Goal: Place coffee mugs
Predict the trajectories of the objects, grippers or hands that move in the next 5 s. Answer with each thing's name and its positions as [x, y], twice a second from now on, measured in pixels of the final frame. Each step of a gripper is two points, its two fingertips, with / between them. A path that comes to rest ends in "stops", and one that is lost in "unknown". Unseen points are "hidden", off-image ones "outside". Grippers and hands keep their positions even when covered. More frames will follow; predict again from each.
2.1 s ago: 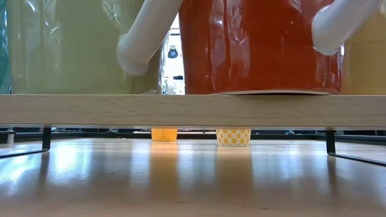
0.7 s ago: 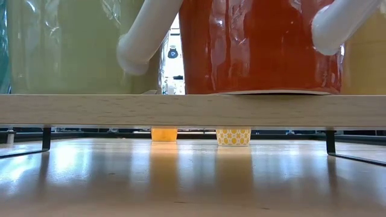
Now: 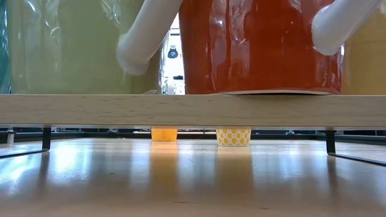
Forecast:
green mug with white handle: [88, 41] [62, 41] stops

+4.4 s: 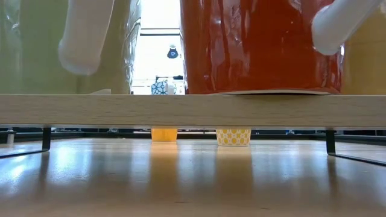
red mug with white handle: [264, 39] [264, 39] [264, 39] [264, 39] [264, 39] [264, 39] [256, 39] [237, 41] [230, 42] stops

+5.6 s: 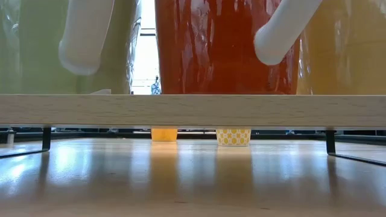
mustard yellow mug: [347, 46] [347, 46] [349, 46] [353, 45] [356, 44] [358, 43] stops

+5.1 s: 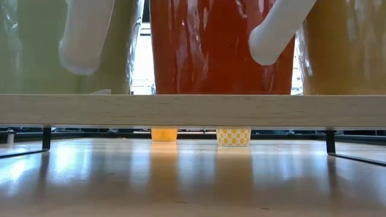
white mug with blue floral pattern: [163, 94] [163, 94] [163, 94] [163, 94] [162, 94] [160, 95] [160, 95] [162, 88] [163, 70] [157, 53] [144, 45]
black robot gripper: [156, 27]/[176, 22] [157, 51]/[177, 46] [157, 72]/[175, 68] [156, 84]/[172, 80] [157, 88]/[168, 85] [157, 88]/[163, 86] [157, 88]/[163, 86] [158, 81]/[163, 79] [157, 61]/[163, 59] [152, 38]/[158, 36] [136, 23]/[142, 21]

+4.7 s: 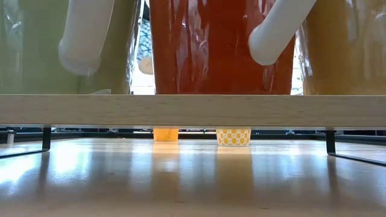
white mug with blue floral pattern: [153, 48] [139, 43] [141, 61] [138, 63] [137, 65] [138, 65] [142, 60] [146, 60] stops
black robot gripper: [150, 30]/[156, 28] [127, 18]/[133, 17] [142, 31]/[148, 29] [141, 29]/[147, 27] [142, 28]/[148, 26] [143, 27]/[149, 25] [147, 21]/[153, 20] [153, 21]/[159, 20] stops

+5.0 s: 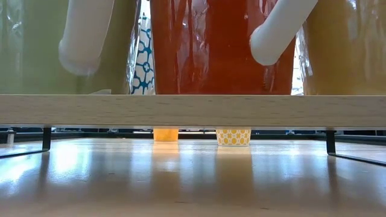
black robot gripper: [153, 21]/[159, 20] [150, 16]/[156, 15] [147, 15]/[153, 14] [147, 15]/[153, 14] [146, 17]/[154, 15] [144, 14]/[159, 13] [144, 14]/[163, 12] stops

